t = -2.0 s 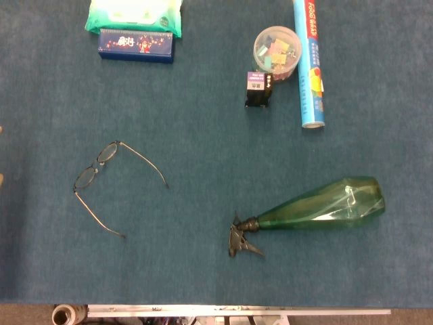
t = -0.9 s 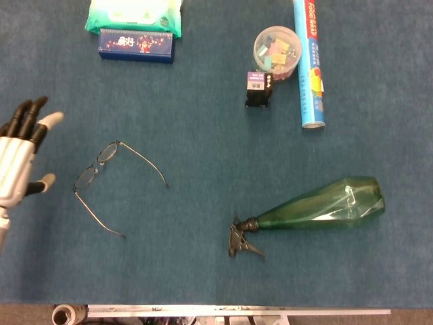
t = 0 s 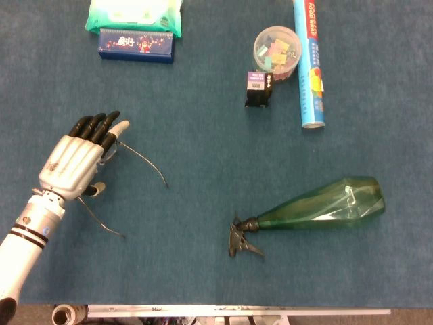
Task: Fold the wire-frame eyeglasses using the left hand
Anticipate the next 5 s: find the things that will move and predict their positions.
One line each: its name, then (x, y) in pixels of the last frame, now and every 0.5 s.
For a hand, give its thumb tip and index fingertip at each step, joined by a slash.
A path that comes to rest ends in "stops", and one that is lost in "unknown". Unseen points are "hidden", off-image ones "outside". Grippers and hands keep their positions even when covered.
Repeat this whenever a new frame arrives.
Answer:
wire-frame eyeglasses: (114, 181) (114, 181) (114, 181) (110, 179) (94, 167) (86, 160) stops
white five-fingered left robot hand: (103, 186)/(127, 123) (99, 186)/(124, 125) (92, 186)/(114, 124) (82, 182)/(102, 121) (75, 179)/(94, 118) (73, 169)/(90, 105) (67, 162)/(79, 94) (51, 170)/(54, 98) (57, 177)/(52, 103) (75, 190)/(72, 116) (91, 191)/(88, 121)

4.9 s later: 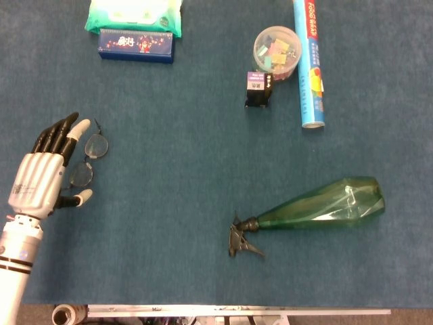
wire-frame eyeglasses: (85, 158) (85, 158) (85, 158) (84, 157) (82, 155) (80, 154) stops
white five-fingered left robot hand: (90, 192)/(88, 122) (93, 188)/(87, 120) (83, 185)/(74, 118) (69, 178)/(59, 110) (60, 168)/(50, 101) (56, 156)/(48, 89) (55, 146)/(50, 79) (59, 156)/(52, 89) (28, 172)/(21, 104) (17, 148)/(8, 86) (45, 139)/(40, 79)

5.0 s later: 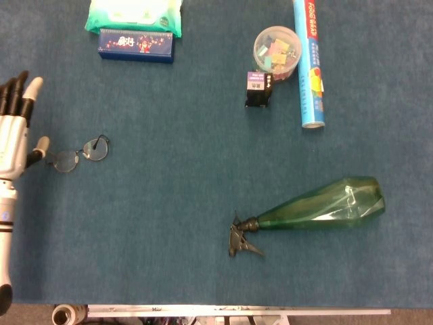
white five-fingered left robot hand: (45, 139)/(40, 79) (78, 139)/(78, 81) (92, 144)/(93, 88) (88, 142)/(89, 86) (73, 139)/(69, 82) (60, 135)/(50, 73) (85, 139)/(82, 75) (112, 141)/(116, 79) (102, 141)/(104, 80) (91, 143)/(89, 83) (83, 144)/(81, 88)

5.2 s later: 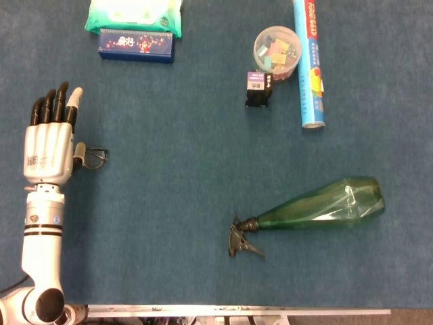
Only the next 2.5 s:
white five-fingered left robot hand: (81, 144)/(79, 89) (78, 147)/(77, 93) (75, 149)/(73, 96) (76, 152)/(74, 99) (78, 154)/(77, 103) (77, 146)/(74, 93)

